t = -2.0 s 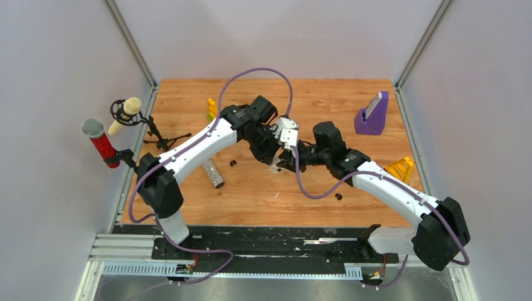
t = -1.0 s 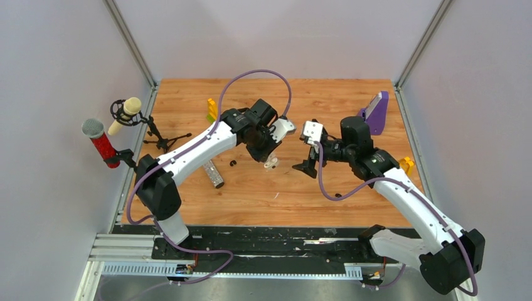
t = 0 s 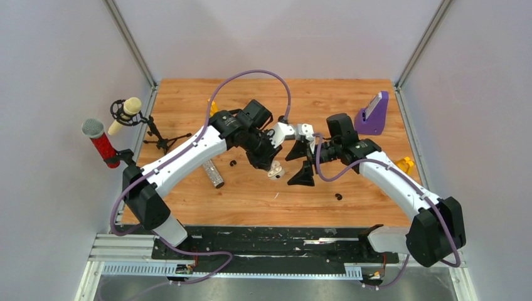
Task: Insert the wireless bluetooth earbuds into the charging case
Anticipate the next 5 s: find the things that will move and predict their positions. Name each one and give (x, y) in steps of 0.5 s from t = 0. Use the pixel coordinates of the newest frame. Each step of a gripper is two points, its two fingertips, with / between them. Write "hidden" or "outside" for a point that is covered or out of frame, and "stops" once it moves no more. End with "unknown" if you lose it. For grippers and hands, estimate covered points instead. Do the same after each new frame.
white charging case: (276, 170) (281, 175) (282, 178) (283, 180) (283, 181) (283, 181) (284, 180) (286, 180) (286, 177) (285, 172) (297, 154)
robot's left gripper: (269, 168)/(270, 170) (274, 171)/(274, 173) (277, 174)/(277, 175) (277, 176)/(278, 178) (277, 177)/(277, 179) (277, 178)/(277, 179) (276, 176)/(277, 180) (276, 174)/(278, 182) (273, 167)/(278, 185) (263, 151)/(271, 172) (242, 131)/(256, 147)
robot's right gripper: (287, 183)/(284, 161) (293, 171)/(295, 147) (291, 164)/(293, 149) (289, 170)/(288, 158) (284, 174)/(283, 164) (282, 173)/(282, 166) (282, 170)/(282, 168) (282, 169)/(282, 167) (283, 167)/(283, 165) (285, 163)/(285, 161) (297, 145)/(298, 143)

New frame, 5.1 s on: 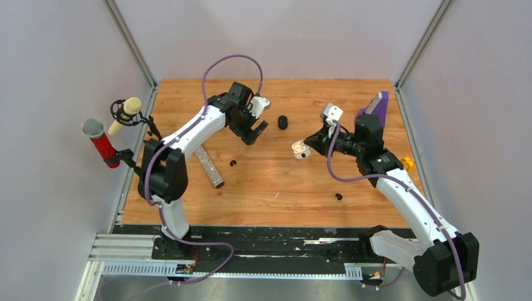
white charging case: (301, 150) (304, 148) (304, 149) (304, 150) (304, 150) (304, 144) (305, 130) (308, 117) (310, 121) stops
white earbud: hidden (244, 132) (244, 132) (244, 132) (245, 133) (252, 98) (267, 95) (281, 103) (294, 109) (301, 114) (301, 112)
robot's left gripper: (239, 129)/(254, 142) (244, 125)/(257, 134) (240, 127)/(253, 135) (243, 128)/(251, 133) (247, 131)/(249, 132) (252, 94)/(255, 95) (268, 100)/(270, 100) (280, 94)/(282, 95) (291, 99)/(294, 100) (303, 104)/(305, 105) (299, 108)/(302, 108)
robot's right gripper: (304, 141)/(305, 139) (308, 140)/(310, 138) (308, 141)/(309, 139) (307, 142)/(308, 140) (307, 142)/(308, 140) (308, 139)/(309, 137) (308, 124)/(309, 122) (314, 109)/(316, 107) (316, 113)/(317, 111) (312, 119)/(314, 117) (315, 114)/(317, 112)

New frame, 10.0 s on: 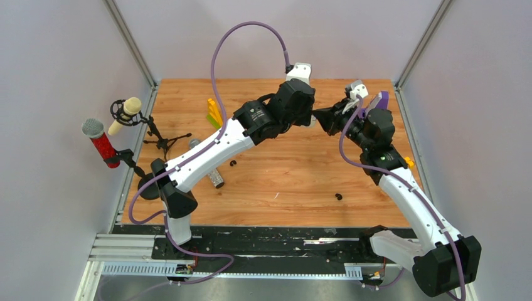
white charging case: (308, 118) (307, 120) (306, 125) (308, 129) (307, 131) (306, 131) (306, 132) (306, 133) stops
white earbud: hidden hidden (303, 126) (304, 130) (303, 131) (303, 131) (303, 132) (302, 133) (302, 135) stops
robot's left gripper: (296, 109)/(309, 111) (286, 101)/(308, 105) (268, 98)/(290, 106) (275, 106)/(290, 120) (278, 115)/(290, 128) (285, 120)/(296, 133) (286, 118)/(297, 130) (285, 117)/(296, 130) (287, 116)/(297, 129) (288, 118)/(298, 131) (283, 111)/(298, 128)
robot's right gripper: (314, 111)/(315, 110) (314, 111)/(316, 110) (312, 117)/(314, 115) (312, 121)/(314, 119) (311, 122)/(313, 121) (311, 123)/(312, 121) (310, 124)/(311, 122) (310, 125)/(311, 122) (309, 126)/(310, 124) stops

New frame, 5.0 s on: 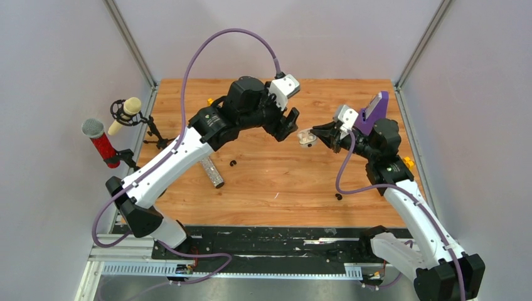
robot's left gripper: (283, 111)/(298, 128) (294, 125)/(304, 135) (300, 131)/(307, 138) (301, 131)/(306, 136) (300, 131)/(306, 136) (301, 128)/(306, 133) (302, 129)/(306, 133) (300, 129)/(304, 133) (302, 133)/(306, 136) stops

